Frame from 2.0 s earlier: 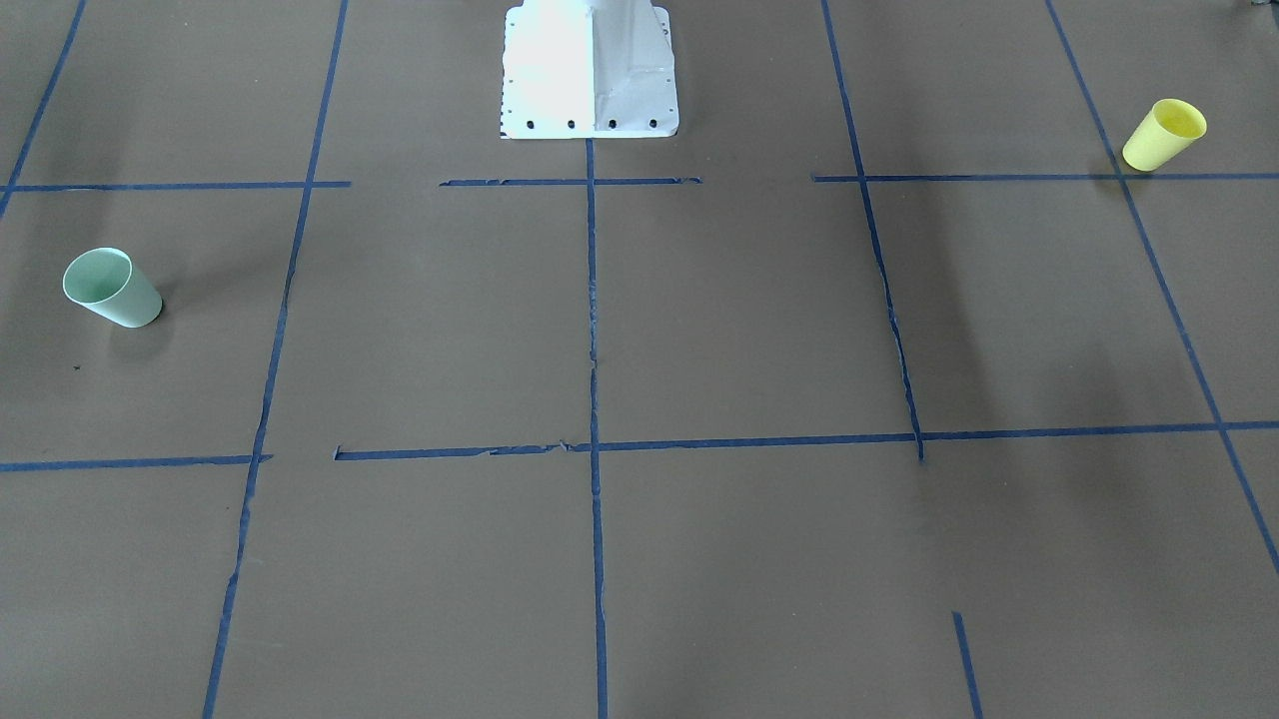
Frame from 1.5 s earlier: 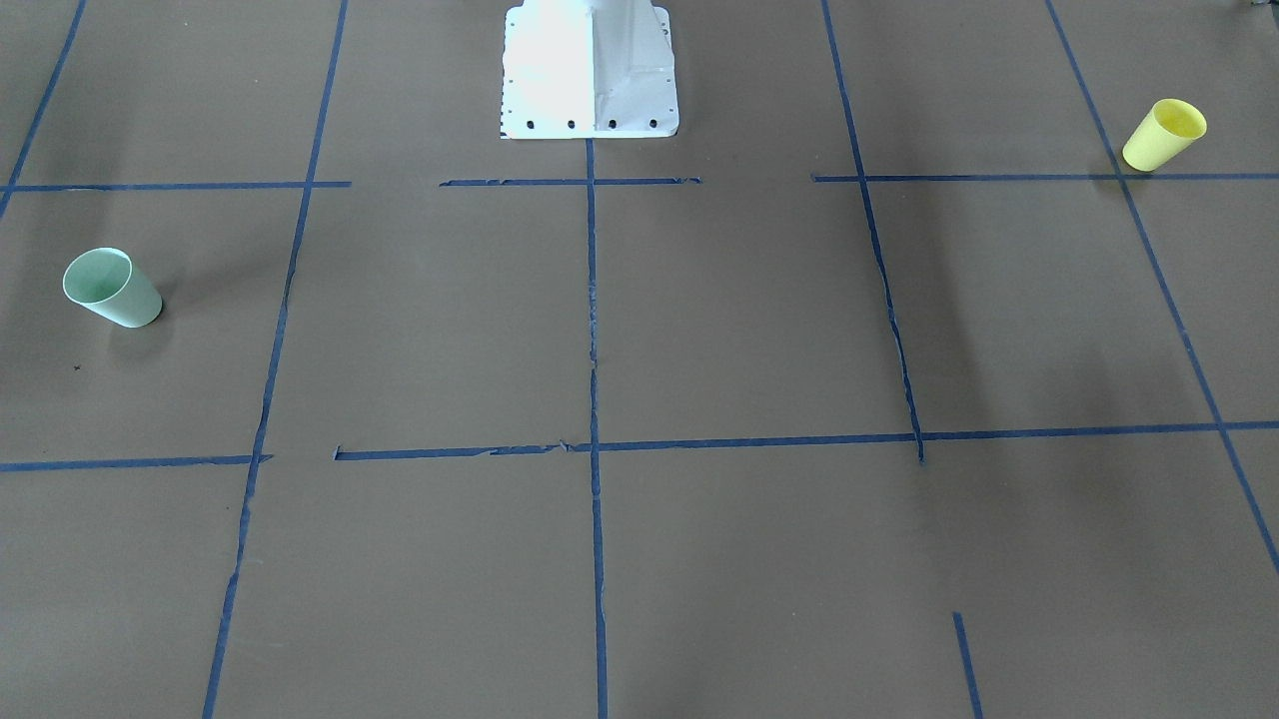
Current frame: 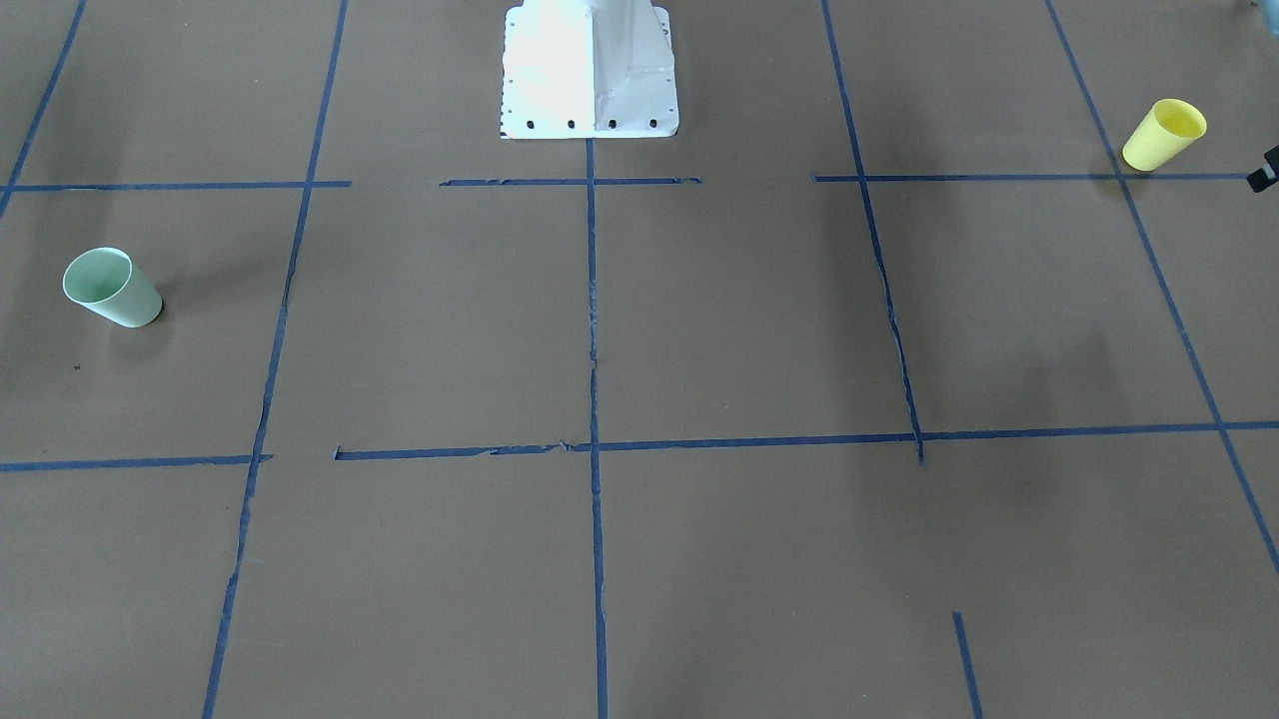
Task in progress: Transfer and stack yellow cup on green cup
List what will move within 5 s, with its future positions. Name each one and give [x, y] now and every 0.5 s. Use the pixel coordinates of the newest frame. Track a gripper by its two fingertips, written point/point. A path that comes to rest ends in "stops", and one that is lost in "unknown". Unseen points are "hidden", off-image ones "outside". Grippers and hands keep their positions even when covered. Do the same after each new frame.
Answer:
robot's left gripper: outside/[1254, 186] [1256, 174]/[1204, 218] [1221, 175]/[1190, 234] [1174, 156]/[1163, 220] [1141, 127]/[1157, 186] [1129, 123]/[1158, 174] [1138, 119]/[1169, 169] stops

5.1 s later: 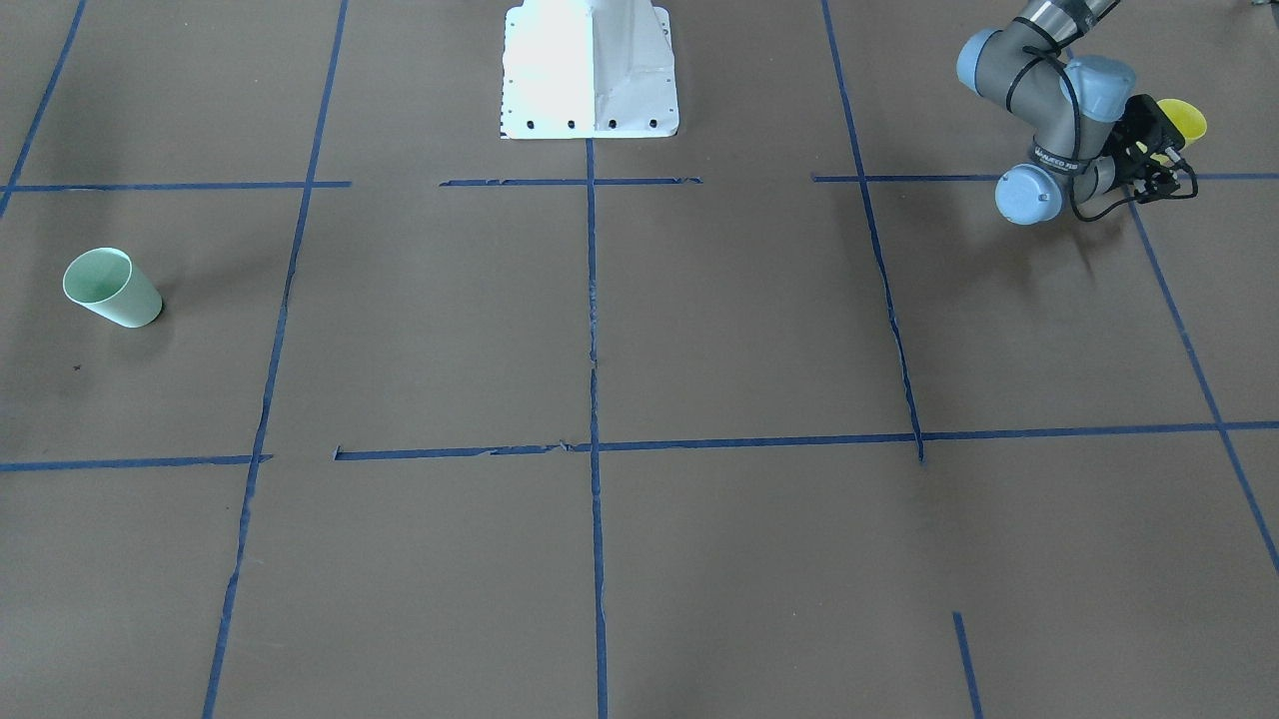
yellow cup: [1163, 134] [1163, 134] [1163, 134] [1164, 133] [1169, 131] [1174, 128] [1197, 138] [1221, 150] [1221, 198] [1216, 254] [1156, 312]
robot's left gripper: [1138, 121]/[1174, 166] [1137, 114]/[1175, 158] [1143, 115]/[1182, 158] [1148, 115]/[1187, 158] [1148, 115]/[1186, 154] [1161, 113]/[1190, 144] [1187, 111]/[1213, 146] [1214, 131]/[1234, 169] [1256, 173]/[1266, 218] [1235, 238]/[1230, 286] [1174, 306]/[1148, 352]

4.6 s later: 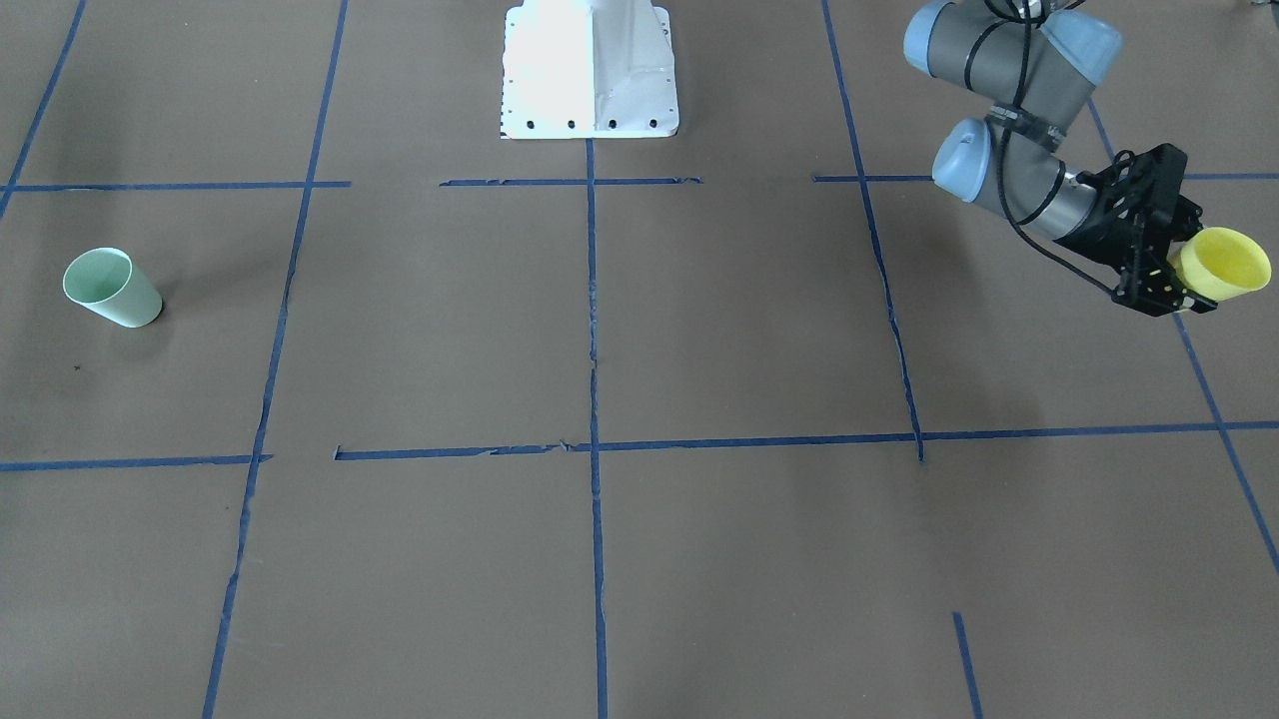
yellow cup: [1215, 266] [1141, 324] [1053, 385] [960, 364] [867, 339] [774, 314] [677, 268] [643, 247] [619, 229] [598, 214] [598, 214]
robot's left gripper: [1224, 255]/[1213, 304] [1160, 319]/[1132, 363] [1080, 390]/[1037, 418] [1008, 413]/[949, 426] [925, 382]/[865, 385] [796, 346]/[741, 335] [688, 301]/[640, 274] [625, 274]/[580, 241] [606, 255]/[562, 226] stops
robot's right gripper: outside outside outside outside outside outside [56, 250]/outside [136, 277]/[53, 314] [218, 278]/[139, 312] [431, 236]/[356, 263] [544, 213]/[467, 234]

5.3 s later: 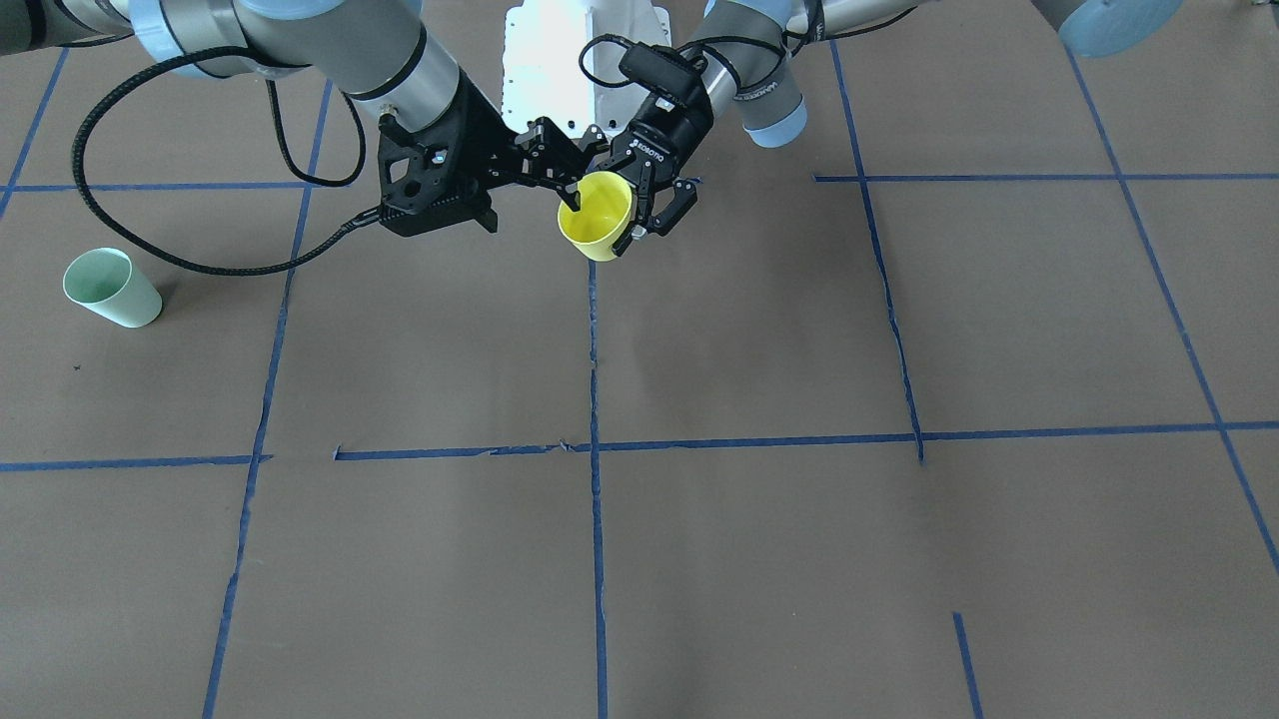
yellow cup: [598, 214] [598, 212] [598, 211] [597, 209] [593, 204] [590, 200] [539, 204] [427, 219] [265, 239] [121, 238] [83, 247]
robot's left gripper: [613, 252]/[567, 222] [612, 251]/[566, 221] [613, 248]/[566, 218] [614, 246]/[567, 217] [618, 238]/[569, 210] [624, 206]/[559, 169] [628, 207]/[561, 169] [648, 218]/[576, 180] [714, 240]/[637, 208] [847, 280]/[768, 262] [934, 302]/[857, 290]
robot's right gripper: [576, 207]/[499, 227] [593, 203]/[519, 220] [594, 212]/[536, 225] [577, 219]/[566, 221] [575, 223]/[568, 225] [569, 224]/[564, 225] [521, 216]/[518, 216] [407, 241]/[404, 241] [224, 247]/[220, 246] [70, 237]/[67, 236] [22, 248]/[19, 247]

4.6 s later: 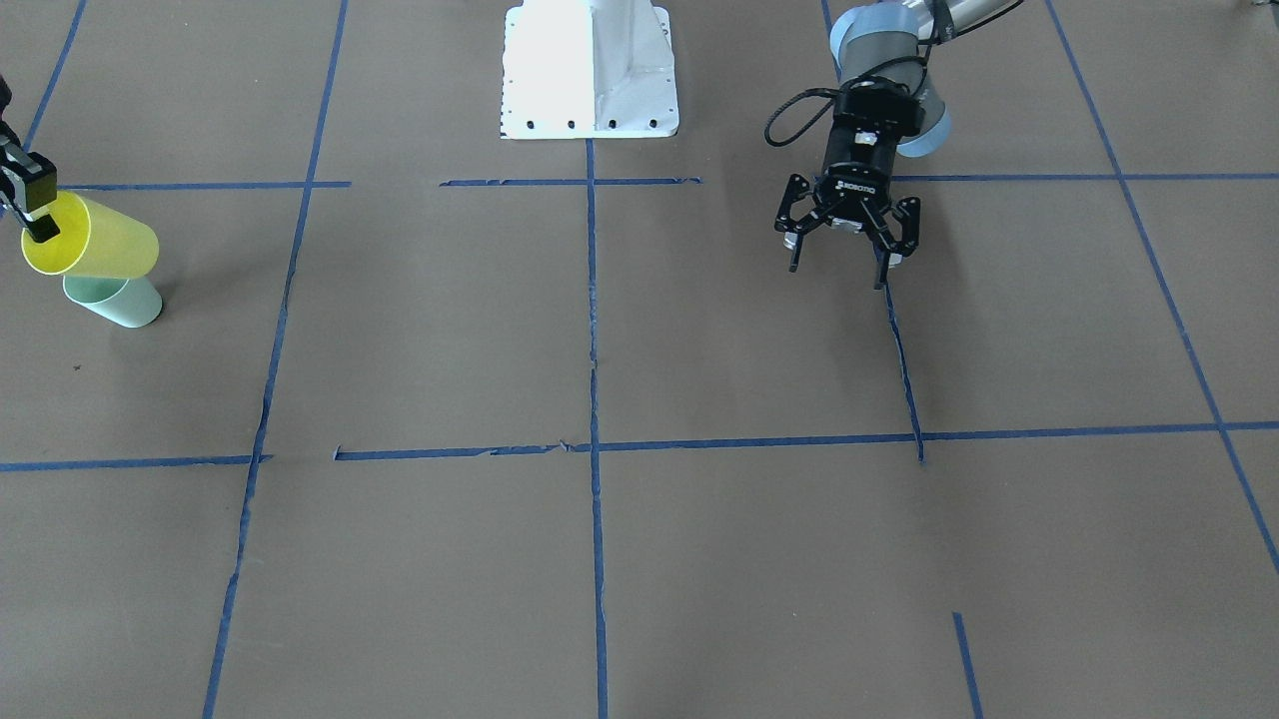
yellow cup: [90, 238] [81, 249] [75, 253] [70, 252] [69, 254] [80, 262] [91, 271] [100, 278] stops
robot's left gripper: [874, 287]/[796, 271] [940, 305]/[862, 293] [975, 331]/[895, 318] [1058, 381]/[975, 371] [1091, 394]/[1007, 384] [1091, 395]/[1007, 386] [1089, 396]/[1005, 386] [1108, 397]/[1026, 392] [1190, 394]/[1103, 395] outside/[1212, 366] outside
robot's right gripper: [51, 238]/[48, 237] [24, 251]/[21, 250] [38, 250]/[35, 249] [30, 250]/[27, 250] [25, 253]/[22, 252] [20, 256]/[17, 255] [34, 257]/[17, 251] [71, 250]/[6, 234] [89, 234]/[15, 229] [18, 247]/outside outside

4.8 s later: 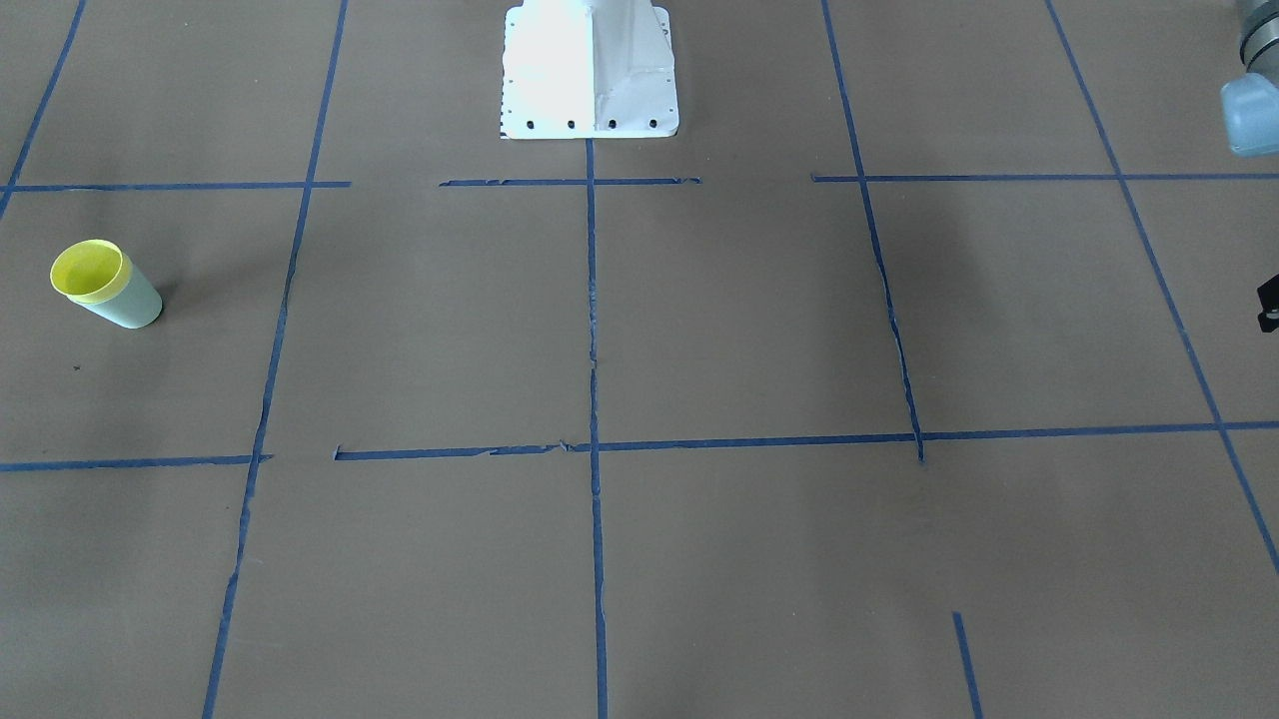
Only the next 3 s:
robot's left gripper: outside/[1265, 323] outside outside outside outside outside outside

